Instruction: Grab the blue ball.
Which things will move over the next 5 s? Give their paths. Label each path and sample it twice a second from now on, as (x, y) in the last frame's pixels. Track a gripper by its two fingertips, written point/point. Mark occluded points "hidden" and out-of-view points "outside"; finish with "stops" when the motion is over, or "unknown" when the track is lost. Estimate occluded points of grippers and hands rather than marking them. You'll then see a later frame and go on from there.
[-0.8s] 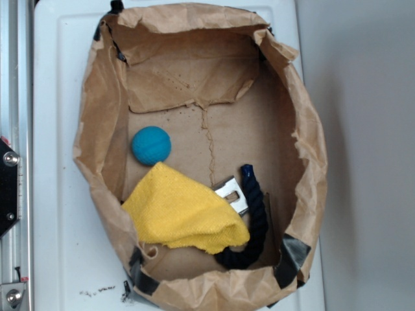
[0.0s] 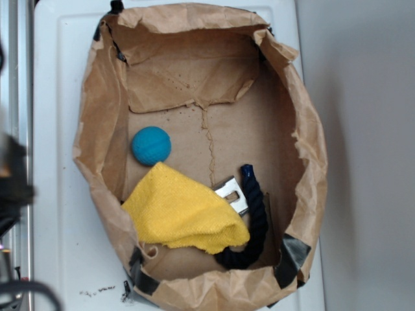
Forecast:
blue ball: (151, 146) (151, 146) (151, 146) (151, 146) (151, 146) (151, 146) (151, 146) (151, 146) (151, 146) (153, 147) (161, 155)
black robot gripper: outside outside (108, 176)/(119, 110) (154, 162)/(161, 100) (166, 159)/(172, 98) (158, 160)/(166, 100) (150, 161)/(160, 102) (142, 165)/(154, 107) (136, 171)/(150, 116) (133, 177)/(147, 124) (149, 187)/(163, 133)

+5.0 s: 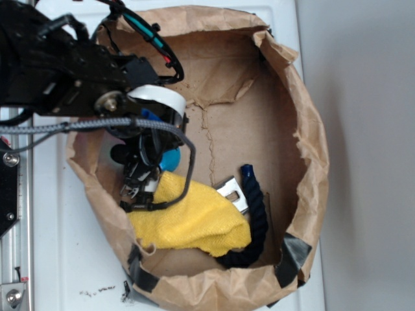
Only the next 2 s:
blue ball: (161, 155) (165, 156) (178, 151) hidden hidden
yellow cloth: (187, 217) (190, 219) (196, 218) (193, 215) (191, 213)
black robot gripper: (149, 187)/(163, 133) (156, 184)/(169, 136) (172, 170)/(182, 133) (175, 163)/(185, 123) (179, 155)/(188, 113)

